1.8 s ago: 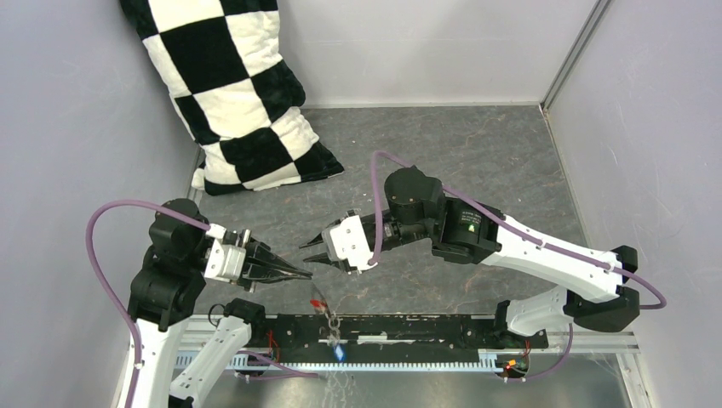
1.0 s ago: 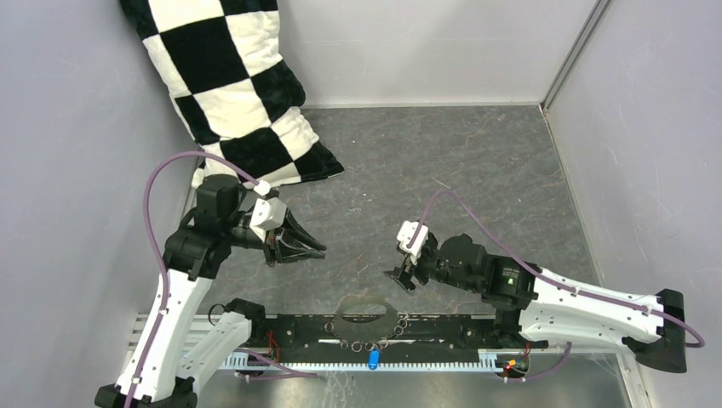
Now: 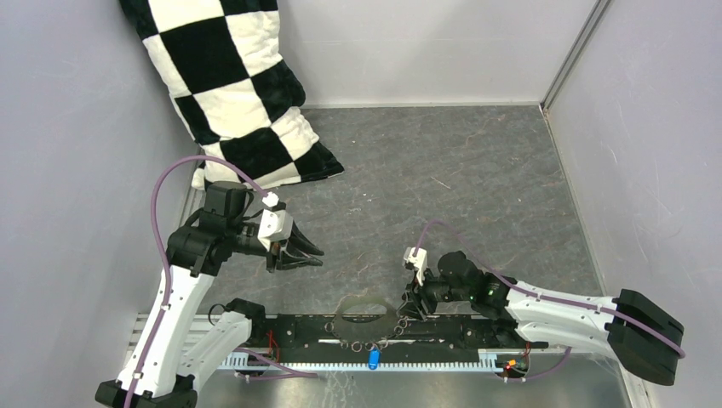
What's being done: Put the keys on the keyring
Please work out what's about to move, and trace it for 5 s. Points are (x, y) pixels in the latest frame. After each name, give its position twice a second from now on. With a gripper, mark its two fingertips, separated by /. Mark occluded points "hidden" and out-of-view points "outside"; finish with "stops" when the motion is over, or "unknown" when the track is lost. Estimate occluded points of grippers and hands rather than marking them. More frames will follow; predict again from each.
metal keyring plate: (367, 319) (367, 319) (364, 319) (379, 292) (354, 278) (347, 273) (352, 268) (352, 266) (348, 259) (345, 263) (344, 276)
key with blue tag: (373, 358) (373, 358) (373, 358) (392, 313) (346, 302) (342, 296) (359, 287) (366, 286) (361, 285) (353, 295) (352, 313)
robot's left gripper: (324, 255)/(323, 261) (323, 256)/(322, 263) (323, 257)/(322, 263) (329, 246)/(325, 272) (341, 240)/(337, 259) (341, 248)/(339, 259) (342, 247)/(340, 258) (341, 253)/(341, 253) (338, 256)/(338, 256) stops
robot's right gripper: (397, 312)/(402, 299) (402, 315)/(405, 307) (402, 314)/(402, 314) (374, 273)/(374, 273) (361, 248)/(361, 248) (350, 249)/(350, 249) (345, 252)/(345, 252) (342, 250)/(342, 250) (345, 256)/(346, 243) (352, 264)/(353, 250) (343, 266)/(343, 254)

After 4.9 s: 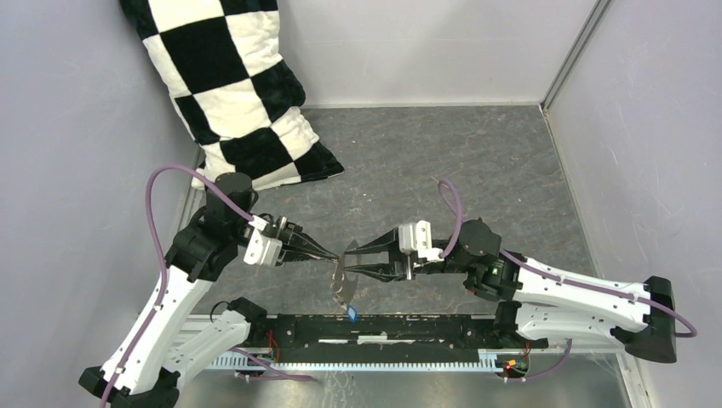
metal keyring plate: (344, 276) (347, 272) (344, 277) (340, 280) (370, 289) (389, 295) stops
key with blue tag: (352, 313) (350, 309) (345, 304) hidden (403, 274) stops
robot's right gripper: (344, 266)/(344, 253) (340, 259)/(340, 259) (340, 251)/(340, 251) (346, 240)/(346, 240) (342, 250)/(342, 246) (402, 279)/(415, 270) (418, 302)/(431, 297) (415, 304)/(427, 297) (408, 300)/(416, 293) (410, 303)/(416, 294) (415, 304)/(419, 296)

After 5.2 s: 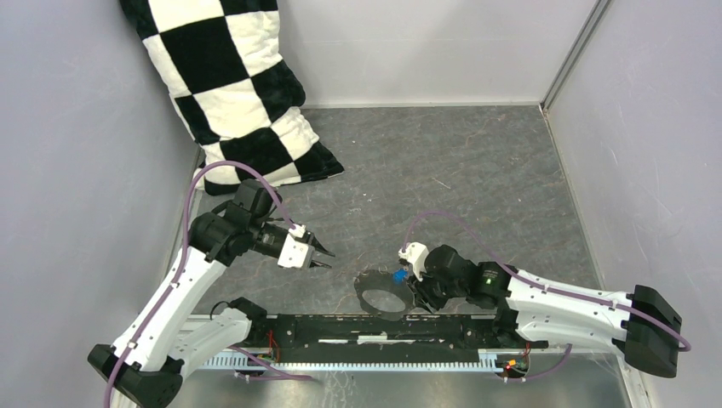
metal keyring plate: (385, 294) (385, 294) (386, 294) (376, 287) (362, 275) (359, 281) (355, 285) (354, 284) (355, 258) stops
key with blue tag: (400, 275) (400, 275) (402, 275) (388, 264) (382, 261) hidden hidden (359, 274) (373, 249) (368, 245) (366, 249)
robot's left gripper: (334, 258)/(332, 266) (334, 258)/(332, 266) (334, 258)/(332, 266) (335, 258)/(333, 267) (351, 264)/(347, 274) (356, 259)/(351, 272) (354, 264)/(352, 268) (354, 263)/(354, 263) (352, 241)/(352, 241) (348, 237)/(348, 237) (349, 234)/(349, 234)
robot's right gripper: (415, 304)/(419, 296) (416, 305)/(420, 298) (422, 305)/(422, 305) (411, 294)/(411, 294) (378, 267)/(378, 267) (364, 266)/(364, 266) (356, 265)/(356, 265) (355, 267)/(356, 259) (386, 243)/(389, 224) (372, 243)/(373, 231) (360, 242)/(361, 228)

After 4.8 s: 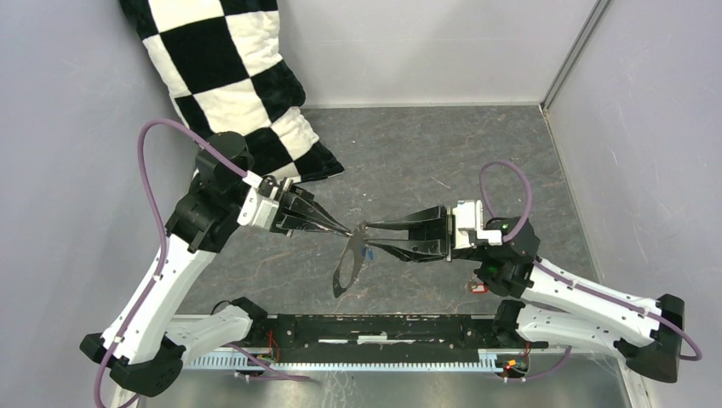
key with blue tag: (368, 252) (363, 242) (357, 241) (358, 240) (363, 248) (367, 256) (365, 255) (373, 257) (380, 261) (368, 261) (368, 258)
robot's left gripper: (349, 235)/(349, 235) (349, 235)/(349, 235) (348, 237)/(348, 237) (351, 213)/(349, 228) (343, 224)/(343, 230) (346, 227)/(345, 233) (346, 234)/(346, 234) stops
robot's right gripper: (366, 238)/(367, 225) (354, 242)/(354, 233) (351, 232)/(351, 232) (349, 224)/(349, 224) (356, 230)/(356, 230) (351, 229)/(351, 229) (348, 235)/(348, 235) (381, 247)/(384, 233) (373, 249)/(375, 236) (355, 245)/(356, 236) (349, 239)/(349, 239)

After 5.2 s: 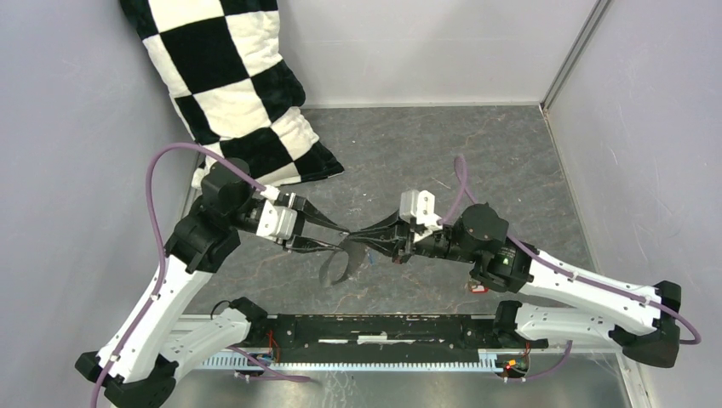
metal keyring plate: (342, 261) (350, 256) (356, 259) (349, 259) (355, 274) (359, 274) (356, 269) (354, 263) stops
key with blue tag: (368, 257) (382, 264) hidden hidden (333, 275) (349, 264) (349, 260) (348, 257) stops
robot's left gripper: (350, 231)/(347, 247) (347, 227)/(345, 240) (347, 233)/(346, 241) (347, 241)/(346, 243) (347, 249)/(347, 249) (347, 252)/(347, 252) (344, 254)/(344, 254) (350, 245)/(350, 245) stops
robot's right gripper: (348, 235)/(348, 235) (352, 236)/(352, 236) (353, 239)/(353, 239) (348, 240)/(348, 240) (364, 243)/(367, 232) (368, 252)/(369, 243) (364, 254)/(365, 244) (346, 243)/(347, 229) (350, 243)/(351, 234) (351, 243)/(353, 231) (355, 249)/(357, 236)

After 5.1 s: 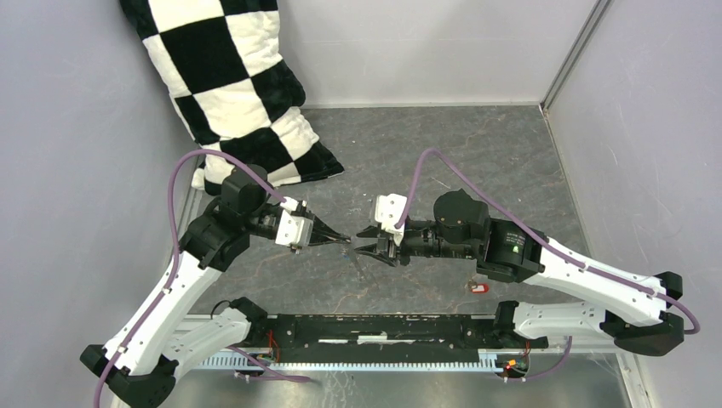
key with blue tag: (344, 252) (345, 256) (344, 256) (343, 256) hidden (369, 261) (368, 258) (355, 258) (346, 257) (346, 254) (343, 250)

